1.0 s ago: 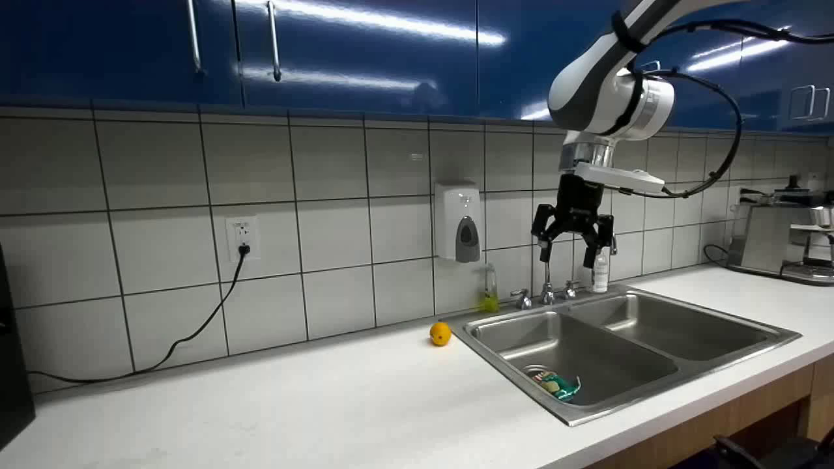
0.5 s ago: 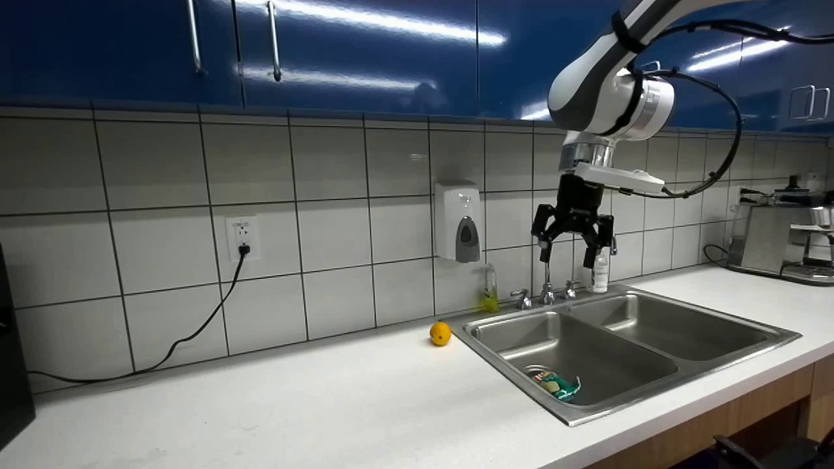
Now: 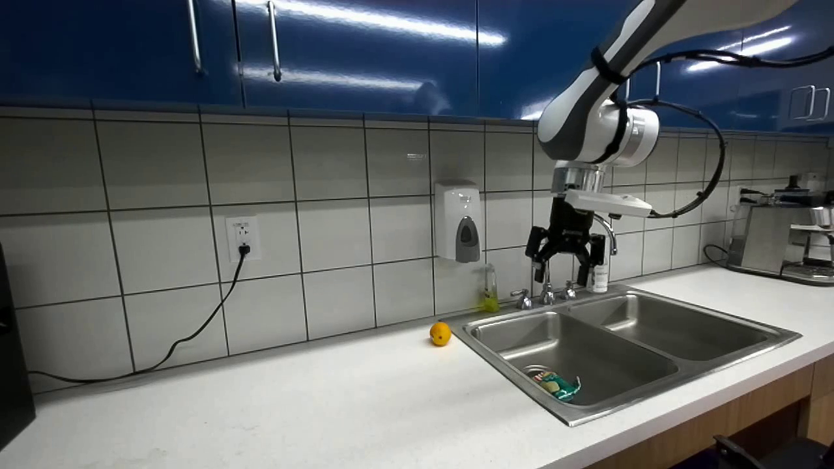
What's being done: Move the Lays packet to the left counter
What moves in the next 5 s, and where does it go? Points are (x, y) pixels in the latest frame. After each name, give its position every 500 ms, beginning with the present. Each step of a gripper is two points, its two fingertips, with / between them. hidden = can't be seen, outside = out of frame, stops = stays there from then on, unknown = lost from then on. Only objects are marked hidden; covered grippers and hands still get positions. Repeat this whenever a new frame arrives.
gripper: (580, 284)/(541, 281) (586, 322)/(547, 323) (591, 343)/(553, 345) (584, 352)/(548, 353) (576, 358)/(541, 359) (574, 368)/(540, 368) (575, 378)/(541, 379) (574, 382)/(540, 383) (563, 386)/(547, 387) (551, 383)/(549, 383) (549, 383)/(549, 383)

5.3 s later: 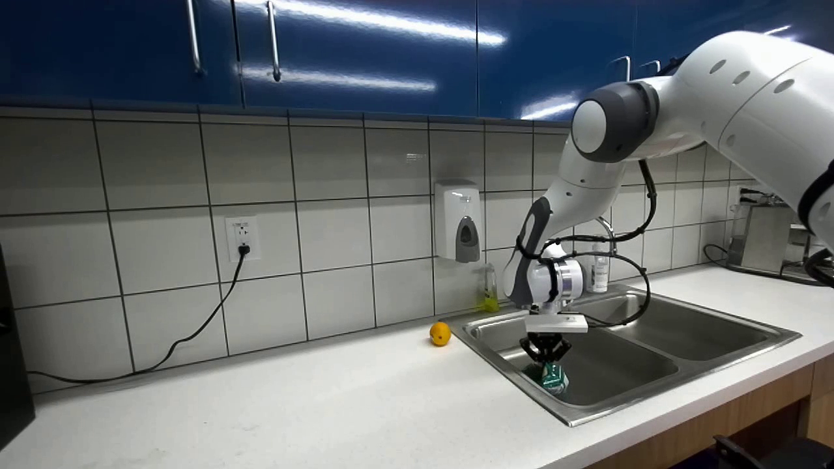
green Lays chip packet: (546, 375) (555, 357) (564, 339) (561, 335) (542, 341) (518, 357) (494, 380) (477, 401) stops
gripper: (546, 374)/(546, 374) (546, 352)/(546, 352) (565, 335)/(564, 335) (569, 330)/(569, 330) (545, 338)/(545, 338) (523, 350)/(522, 350) (496, 373)/(496, 373) (480, 398)/(480, 398) (471, 407)/(470, 407) (478, 396)/(455, 403) (483, 364)/(446, 372)

